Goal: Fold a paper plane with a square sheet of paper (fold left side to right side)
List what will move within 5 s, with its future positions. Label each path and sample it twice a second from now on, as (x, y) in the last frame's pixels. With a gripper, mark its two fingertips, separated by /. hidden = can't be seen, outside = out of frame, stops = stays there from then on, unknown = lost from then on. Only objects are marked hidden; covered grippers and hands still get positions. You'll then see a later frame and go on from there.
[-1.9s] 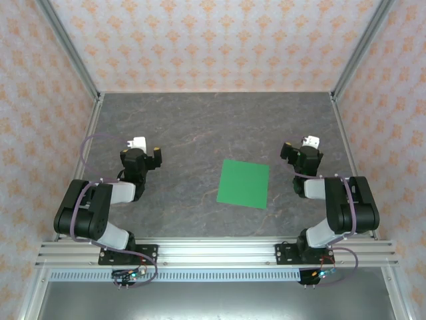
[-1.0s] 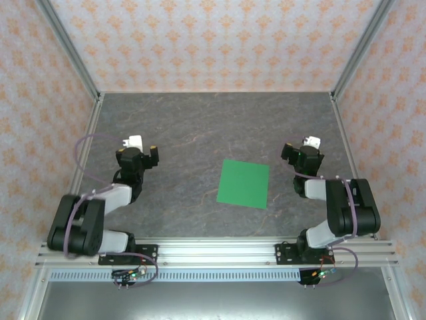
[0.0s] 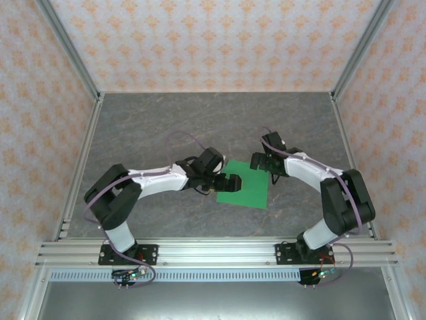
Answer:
green square paper sheet: (244, 183) (244, 183) (244, 183) (242, 181) (240, 179) (241, 165) (240, 134) (230, 133) (229, 139) (225, 157) (222, 169)
robot's left gripper: (219, 186)/(239, 187) (223, 191)/(243, 191) (223, 192)/(243, 190) (224, 191)/(243, 189) (209, 180)/(227, 175) (186, 156)/(200, 148) (195, 131)/(203, 129) (215, 132)/(218, 138) (217, 136)/(217, 136) (214, 157)/(214, 157) (209, 166)/(209, 166)
robot's right gripper: (257, 164)/(279, 168) (252, 172)/(275, 175) (246, 176)/(267, 178) (240, 179)/(258, 181) (245, 181)/(253, 182) (243, 159)/(247, 161) (246, 127)/(247, 127) (241, 130)/(241, 128) (241, 133)/(246, 131) (245, 142)/(261, 143) (240, 161)/(246, 164)

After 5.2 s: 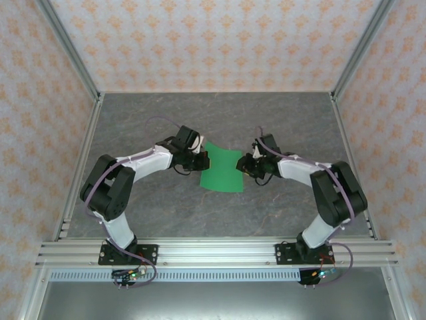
green square paper sheet: (222, 169) (229, 171) (231, 169) stops
robot's left gripper: (208, 166)/(208, 166) (215, 164)/(222, 162) (224, 166)/(232, 163) (225, 167)/(230, 165) (225, 167)/(230, 165) (218, 165)/(227, 163) (221, 169)/(230, 166) stops
robot's right gripper: (237, 168)/(242, 170) (236, 171)/(241, 173) (240, 165)/(248, 170) (236, 153)/(243, 159) (234, 161)/(236, 163) (240, 161)/(240, 161) (244, 165)/(244, 165) (244, 160)/(250, 163) (253, 157)/(261, 161) stops

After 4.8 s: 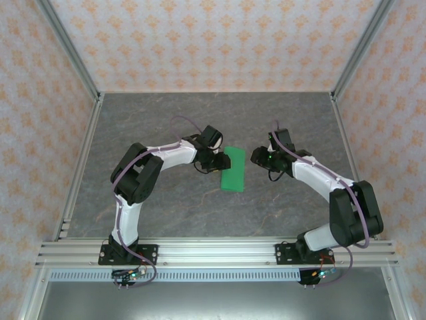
robot's left gripper: (220, 169)/(228, 168) (220, 169)/(228, 168) (220, 169)/(229, 168) (220, 169)/(228, 168) (220, 169)/(228, 168) (220, 169)/(228, 169) (220, 169)/(228, 168) (220, 169)/(228, 169) (220, 169)/(228, 168) (219, 169)/(229, 168) (224, 161)/(231, 160)
robot's right gripper: (254, 158)/(262, 161) (254, 158)/(262, 161) (254, 158)/(262, 161) (253, 159)/(261, 162) (253, 159)/(261, 162) (253, 159)/(261, 163) (251, 160)/(259, 163) (244, 168)/(246, 169) stops

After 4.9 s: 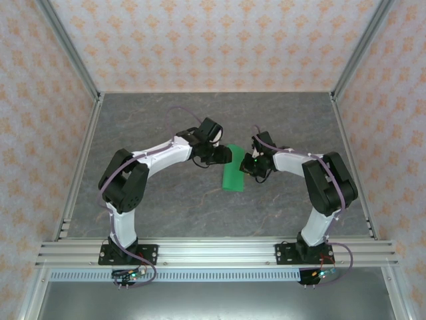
robot's left gripper: (221, 161)/(229, 160) (228, 168)/(234, 167) (224, 170)/(229, 170) (218, 171)/(223, 170) (225, 165)/(229, 164) (226, 167)/(230, 166) (226, 167)/(230, 166) (227, 168)/(230, 167) (227, 173)/(231, 173) (231, 181)/(235, 181) (238, 190)/(242, 190)
robot's right gripper: (242, 170)/(244, 171) (242, 170)/(244, 171) (242, 171)/(244, 172) (242, 171)/(245, 172) (242, 171)/(245, 172) (242, 170)/(244, 171) (241, 151)/(243, 152) (233, 156)/(235, 157) stops

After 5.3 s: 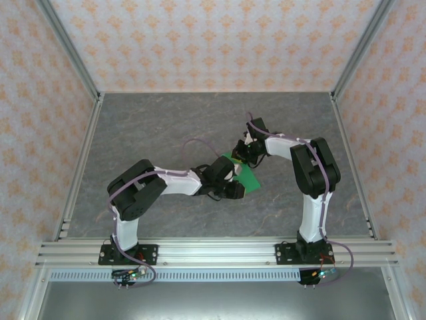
robot's left gripper: (239, 195)/(243, 195) (232, 199)/(236, 199) (231, 174)/(234, 174) (237, 173)/(241, 172) (237, 174)/(240, 174) (237, 174)/(242, 173) (238, 172)/(243, 171) (237, 173)/(242, 172) (234, 172)/(239, 172) (229, 165)/(234, 164) (221, 156)/(225, 155)
robot's right gripper: (233, 158)/(235, 160) (235, 159)/(237, 160) (240, 155)/(245, 158) (247, 171)/(250, 172) (246, 185)/(248, 186) (248, 191)/(251, 192) (249, 189)/(252, 190) (250, 192)/(253, 193) stops

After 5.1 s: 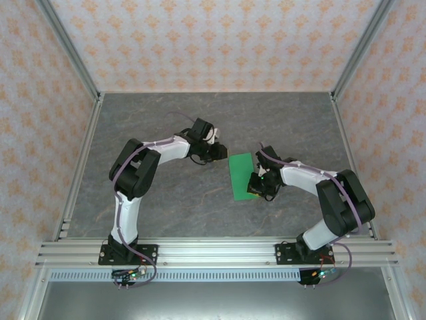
green square paper sheet: (243, 177) (243, 177) (243, 177) (243, 177) (243, 177) (243, 177) (243, 177) (243, 177) (242, 176) (237, 172) (233, 167)
robot's left gripper: (223, 158)/(227, 157) (236, 162)/(239, 162) (230, 157)/(233, 156) (219, 153)/(224, 152) (212, 160)/(222, 159) (210, 164)/(221, 162) (209, 164)/(220, 163) (209, 164)/(220, 163) (209, 164)/(220, 163) (207, 165)/(219, 163) (198, 156)/(211, 157)
robot's right gripper: (250, 192)/(253, 193) (250, 192)/(253, 193) (250, 192)/(253, 193) (247, 187)/(254, 190) (248, 162)/(258, 166) (242, 152)/(253, 156) (241, 152)/(249, 155) (242, 157)/(250, 160) (244, 163)/(249, 165) (245, 162)/(245, 162) (232, 147)/(232, 147)

